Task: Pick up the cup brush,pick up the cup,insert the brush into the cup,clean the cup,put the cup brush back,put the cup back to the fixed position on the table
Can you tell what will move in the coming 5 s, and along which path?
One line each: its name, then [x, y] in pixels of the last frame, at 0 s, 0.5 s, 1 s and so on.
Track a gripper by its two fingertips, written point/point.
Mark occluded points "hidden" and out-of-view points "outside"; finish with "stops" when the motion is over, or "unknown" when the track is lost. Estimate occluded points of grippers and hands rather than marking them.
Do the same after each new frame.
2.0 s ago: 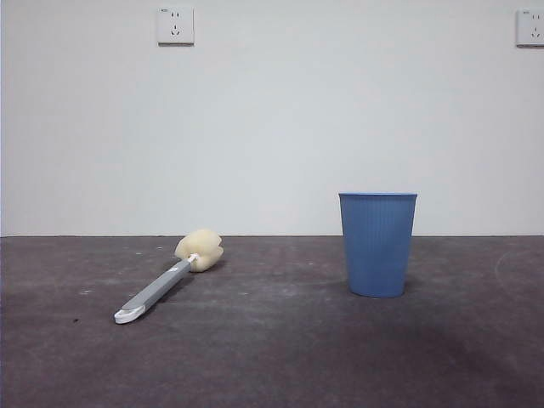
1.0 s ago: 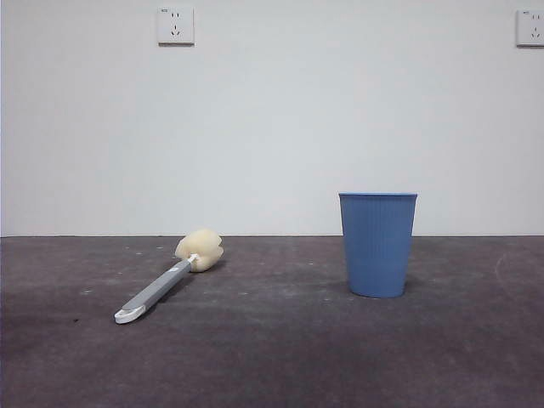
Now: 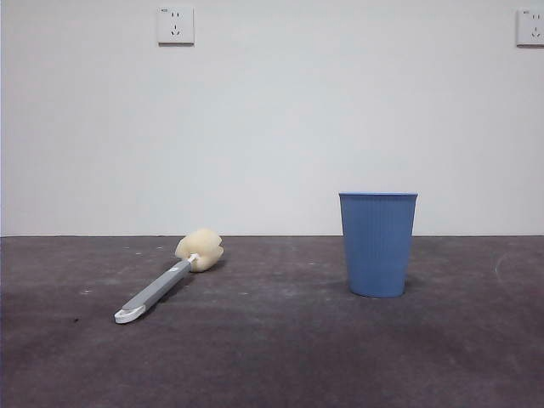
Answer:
cup brush with grey handle and sponge head: [173, 274] [173, 274] [173, 274] [173, 274] [173, 274] [183, 272] [175, 171] [132, 94] [132, 94] [132, 92] [132, 89]
left gripper: outside [2, 75]/[44, 62] [81, 217]/[150, 212] [116, 272]/[186, 277] [123, 296]/[178, 303] [134, 299]/[153, 306] [115, 190]/[131, 196] [60, 108]/[74, 115] [51, 110]/[65, 116] [55, 108]/[69, 114] [60, 105]/[74, 111]
right gripper: outside outside outside outside outside outside [529, 65]/[541, 109] [390, 145]/[470, 179] [364, 226]/[445, 238] [349, 243]/[422, 250] [341, 246]/[404, 253]

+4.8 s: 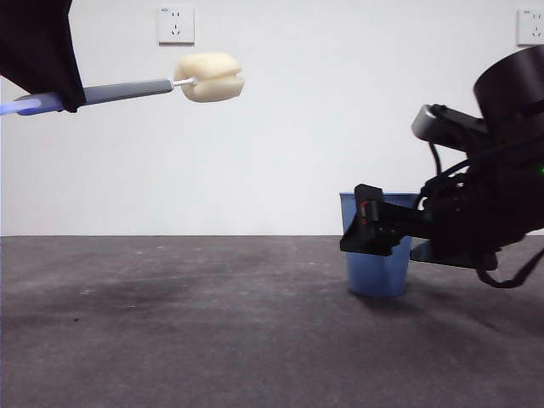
cup brush with grey handle and sponge head: [132, 89] [132, 89] [135, 99] [146, 122] [179, 160] [213, 195] [223, 208] [195, 217] [215, 212] [213, 212] [182, 173]
blue ribbed plastic cup: [377, 243] [376, 242] [388, 210] [408, 212] [410, 209] [400, 203] [376, 201] [398, 205] [384, 205] [406, 203] [446, 158]
left gripper: [60, 105]/[74, 111] [60, 105]/[74, 111] [41, 115]/[54, 121] [7, 133]/[11, 139] [41, 170]/[45, 177] [91, 206]/[96, 213] [115, 216]/[119, 224] [56, 228]/[59, 237] [95, 224]/[100, 233] [90, 223]/[96, 232] [82, 185]/[94, 192]
right gripper: [341, 247]/[410, 255] [340, 246]/[397, 251] [354, 225]/[409, 220] [399, 253]/[425, 233] [415, 258]/[429, 236] [417, 255]/[425, 234] [399, 258]/[405, 234] [419, 260]/[424, 236] [407, 263]/[413, 238] [420, 259]/[429, 236] [433, 200]/[465, 178]

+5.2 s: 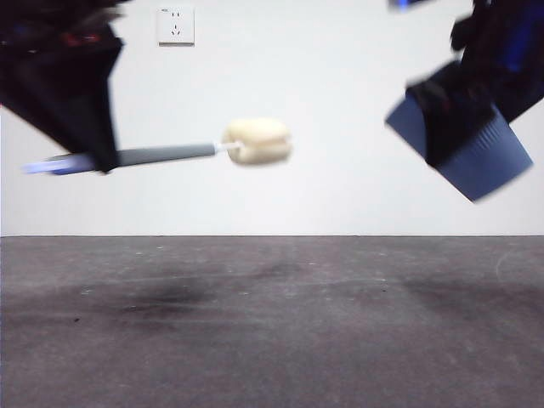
cup brush with grey handle and sponge head: [170, 153] [189, 231] [188, 266] [186, 270] stops
blue ribbed plastic cup: [458, 131] [441, 70] [438, 57] [389, 99] [369, 180] [377, 236] [382, 241] stops
left gripper: [93, 167]/[108, 173] [146, 254]/[167, 261] [152, 291]/[175, 297] [131, 276]/[196, 275] [108, 152]/[179, 133] [87, 92]/[156, 65] [87, 91]/[156, 66] [85, 92]/[154, 67] [71, 104]/[137, 83] [28, 124]/[98, 102] [17, 119]/[101, 99]
right gripper: [432, 165]/[476, 145] [403, 91]/[469, 88] [397, 75]/[468, 75] [351, 113]/[412, 119] [335, 192]/[390, 196] [343, 246]/[396, 248] [347, 250]/[403, 251] [347, 264]/[415, 264] [367, 209]/[448, 222] [440, 150]/[531, 180] [451, 143]/[542, 174]

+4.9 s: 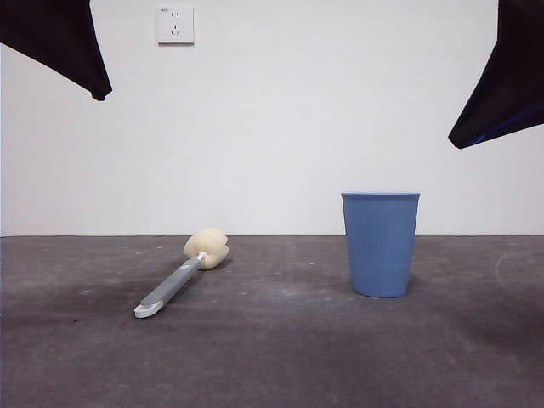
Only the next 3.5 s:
right gripper: [451, 143]/[542, 174] [451, 143]/[542, 174] [451, 143]/[542, 174] [451, 143]/[542, 174] [451, 143]/[542, 174] [520, 93]/[542, 127] outside outside

